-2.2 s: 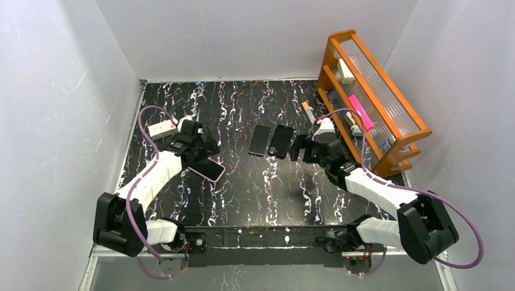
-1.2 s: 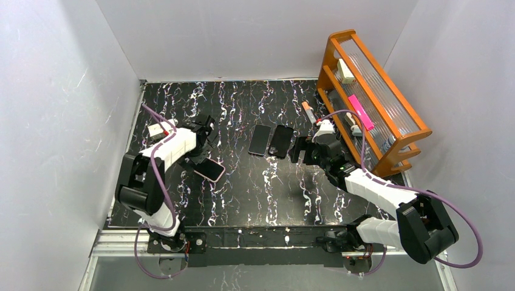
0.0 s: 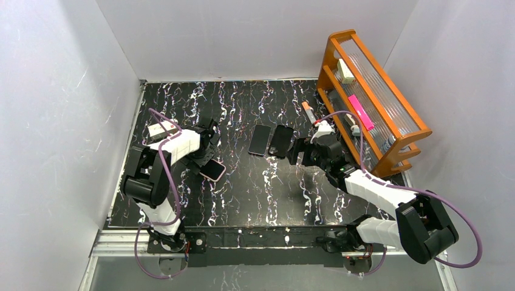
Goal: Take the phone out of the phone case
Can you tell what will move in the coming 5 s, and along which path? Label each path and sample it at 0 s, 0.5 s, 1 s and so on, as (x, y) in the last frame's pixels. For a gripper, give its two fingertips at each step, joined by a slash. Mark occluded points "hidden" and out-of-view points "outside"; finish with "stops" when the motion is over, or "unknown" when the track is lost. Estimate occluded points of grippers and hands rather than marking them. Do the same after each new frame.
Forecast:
black smartphone: (208, 169) (217, 170) (230, 173) (241, 170) (252, 161) (264, 152) (266, 149) (263, 150) (259, 146) (255, 140) (254, 138)
pale pink phone case: (208, 169) (217, 170) (230, 173) (241, 170) (252, 161) (264, 152) (266, 149) (263, 150) (259, 146) (255, 140) (254, 138)
robot's left gripper: (199, 172)/(209, 160) (210, 173)/(222, 161) (227, 173)/(240, 163) (233, 173)/(245, 163) (230, 164)/(245, 156) (236, 146)/(250, 143) (254, 146)/(261, 145) (261, 145)/(263, 144) (263, 142)/(263, 142) (255, 132)/(255, 132) (254, 131)/(254, 131)
robot's right gripper: (287, 153)/(306, 152) (270, 166)/(285, 163) (253, 180)/(264, 178) (243, 177)/(248, 176) (245, 173)/(246, 173) (266, 164)/(267, 164) (272, 159)/(272, 159) (270, 162)/(270, 161) (267, 157)/(267, 157) (259, 163)/(259, 160) (256, 160)/(257, 159)

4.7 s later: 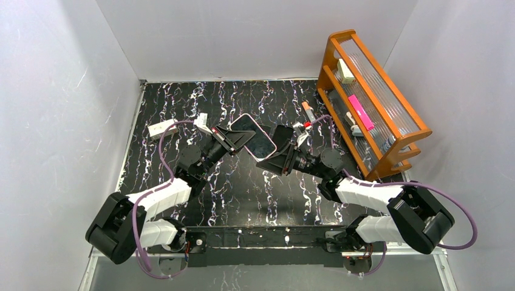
black smartphone: (253, 137) (254, 138) (254, 138) (253, 139) (250, 140) (249, 139) (249, 145) (252, 148) (254, 149) stops
pale pink phone case: (253, 137) (254, 138) (254, 138) (253, 139) (250, 140) (249, 139) (249, 145) (252, 148) (254, 149) stops
robot's left gripper: (254, 132)/(254, 131) (254, 132)/(254, 131) (255, 133)/(255, 132) (254, 133)/(254, 132) (253, 135)/(253, 135) (252, 132)/(252, 131) (252, 143)/(253, 143) (257, 147)/(257, 147) (258, 146)/(259, 147) stops
robot's right gripper: (257, 163)/(258, 160) (256, 161)/(256, 160) (256, 163)/(257, 161) (257, 163)/(258, 159) (259, 168)/(261, 161) (267, 173)/(270, 161) (262, 171)/(262, 158) (259, 174)/(258, 166) stops

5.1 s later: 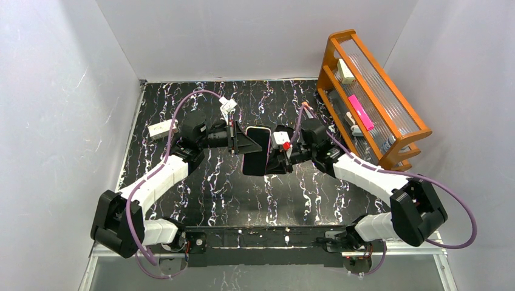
black smartphone: (257, 151) (256, 148) (256, 145) (258, 144) (259, 141) (262, 147) (265, 156) (267, 165) hidden hidden hidden
pale pink phone case: (257, 151) (256, 148) (256, 145) (258, 144) (259, 141) (262, 147) (265, 156) (267, 165) hidden hidden hidden
robot's left gripper: (262, 148)/(262, 148) (259, 144)/(259, 144) (261, 141)/(261, 141) (262, 140)/(262, 140) (265, 147)/(267, 147) (249, 145)/(261, 145) (251, 149)/(266, 159) (258, 154)/(268, 166) (260, 154)/(266, 163) (258, 153)/(263, 161) (261, 160)/(261, 160)
robot's right gripper: (260, 173)/(259, 169) (262, 170)/(262, 165) (262, 165)/(263, 160) (264, 159)/(264, 155) (264, 155)/(264, 154) (269, 155)/(271, 154) (270, 160)/(271, 160) stops

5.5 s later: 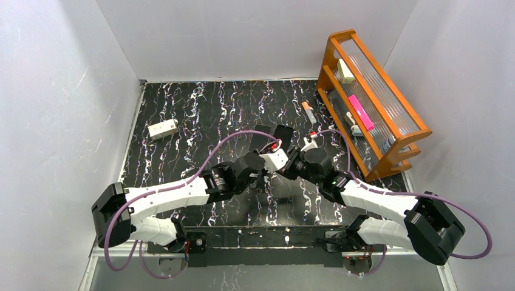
pale pink phone case: hidden (283, 154) (282, 167) (274, 172) stops
robot's left gripper: (257, 158)/(257, 158) (243, 153)/(244, 153) (236, 158)/(236, 159) (233, 160)/(234, 160) (234, 162)/(234, 162) (238, 168)/(238, 169) (243, 176)/(243, 176) (244, 178)/(247, 185) (244, 177)/(248, 191) (234, 162)/(248, 179) (213, 145)/(234, 146)
robot's right gripper: (269, 163)/(270, 164) (287, 162)/(288, 163) (285, 179)/(286, 181) (276, 183)/(277, 184) (276, 184)/(278, 186) (274, 181)/(280, 186) (276, 179)/(289, 189) (288, 173)/(303, 184) (289, 175)/(305, 184) (292, 174)/(310, 180) (288, 171)/(308, 173)

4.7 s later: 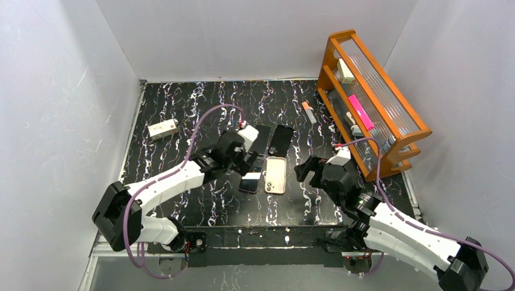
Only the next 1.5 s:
robot's left gripper: (228, 151)/(247, 163) (205, 147)/(226, 144) (193, 146)/(215, 142) (180, 146)/(203, 139)
robot's right gripper: (296, 167)/(315, 171) (279, 175)/(299, 177) (266, 175)/(285, 178) (272, 168)/(291, 172)

